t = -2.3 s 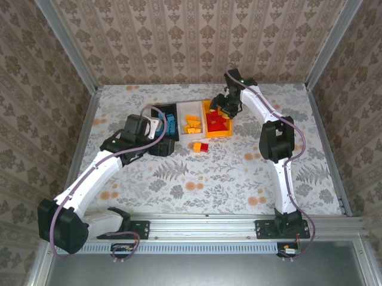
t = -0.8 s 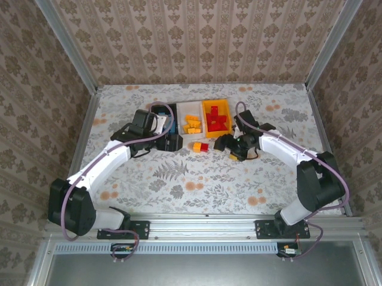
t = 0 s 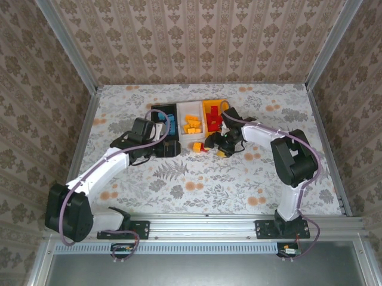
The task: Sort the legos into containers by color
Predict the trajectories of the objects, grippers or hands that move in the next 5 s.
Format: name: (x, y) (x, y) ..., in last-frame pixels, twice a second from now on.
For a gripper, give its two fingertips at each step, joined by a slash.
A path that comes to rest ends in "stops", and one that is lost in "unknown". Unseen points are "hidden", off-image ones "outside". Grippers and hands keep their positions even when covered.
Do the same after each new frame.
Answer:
red lego brick: (204, 147) (204, 147) (204, 147) (204, 147) (205, 148) (211, 150) (226, 159) (229, 136) (219, 108) (216, 111) (210, 116)
robot's left gripper: (160, 149)/(178, 149) (154, 148)/(173, 147) (153, 148)/(172, 146) (152, 149)/(170, 147) (150, 150)/(168, 148) (149, 150)/(167, 147) (151, 151)/(169, 148) (153, 150)/(171, 146) stops
robot's right gripper: (206, 149)/(217, 154) (205, 147)/(214, 152) (201, 147)/(212, 151) (199, 147)/(212, 151) (200, 146)/(212, 147) (204, 146)/(213, 147) (221, 155)/(228, 156) (228, 141)/(234, 142) (216, 101)/(223, 103) (215, 109)/(221, 111) (213, 110)/(223, 112)

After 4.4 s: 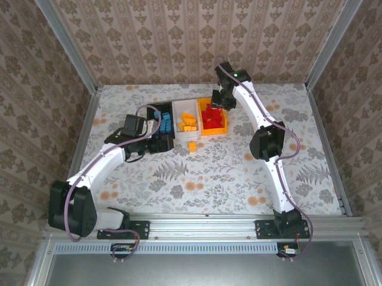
red lego brick: (217, 110) (211, 115) (209, 117) stops
orange lego brick: (192, 147) (192, 147) (192, 147) (192, 147) (192, 147) (191, 147) (190, 147) (195, 146) (200, 147) (202, 154) (203, 161)
robot's left gripper: (154, 148)/(171, 145) (153, 148)/(171, 145) (154, 149)/(172, 146) (177, 143)/(195, 146) (183, 149)/(201, 153) (188, 150)/(197, 152) (185, 155)/(192, 156) (189, 144)/(200, 146) (191, 144)/(201, 146) (196, 150)/(207, 153) (183, 144)/(197, 145)
robot's right gripper: (215, 108)/(221, 109) (213, 110)/(222, 111) (213, 109)/(224, 112) (224, 128)/(236, 131) (227, 138)/(239, 142) (226, 138)/(238, 142) (225, 137)/(237, 141) (224, 138)/(236, 142) (224, 138)/(236, 142) (224, 139)/(236, 143) (216, 147)/(228, 150)

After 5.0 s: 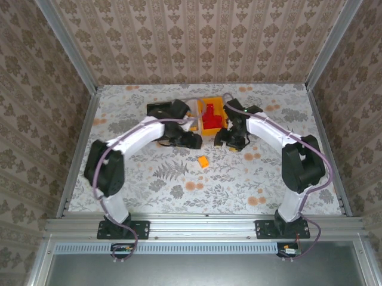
orange lego brick: (203, 161) (204, 161) (205, 159) (204, 149) (202, 138) (199, 130) (194, 122) (189, 114) (187, 111) stops
robot's left gripper: (185, 146)/(199, 148) (150, 151)/(164, 147) (151, 151)/(164, 146) (152, 150)/(165, 145) (152, 151)/(165, 146) (151, 150)/(164, 145) (149, 151)/(163, 146) (149, 152)/(163, 146) (150, 152)/(164, 146) (142, 136)/(157, 129) (136, 128)/(154, 121)
robot's right gripper: (218, 146)/(229, 150) (193, 165)/(205, 162) (198, 163)/(210, 159) (201, 163)/(212, 159) (203, 154)/(209, 152) (194, 108)/(199, 112) (183, 104)/(189, 111) (183, 103)/(190, 111) (181, 103)/(188, 111) (184, 102)/(193, 108) (204, 121)/(222, 118)

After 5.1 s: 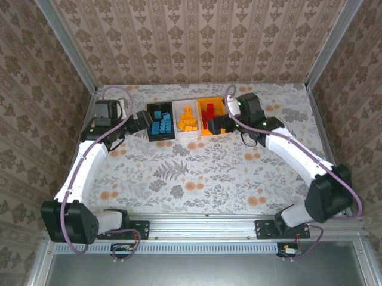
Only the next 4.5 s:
robot's left gripper: (129, 126)/(148, 119) (112, 138)/(135, 135) (110, 137)/(133, 134) (106, 138)/(128, 135) (109, 139)/(130, 137) (113, 133)/(134, 132) stops
robot's right gripper: (210, 123)/(228, 117) (251, 121)/(273, 120) (262, 130)/(283, 132) (258, 129)/(278, 130) (257, 130)/(277, 131) (256, 129)/(276, 129) (256, 129)/(276, 129) (257, 137)/(278, 137) (254, 130)/(274, 129) (254, 131)/(274, 130)

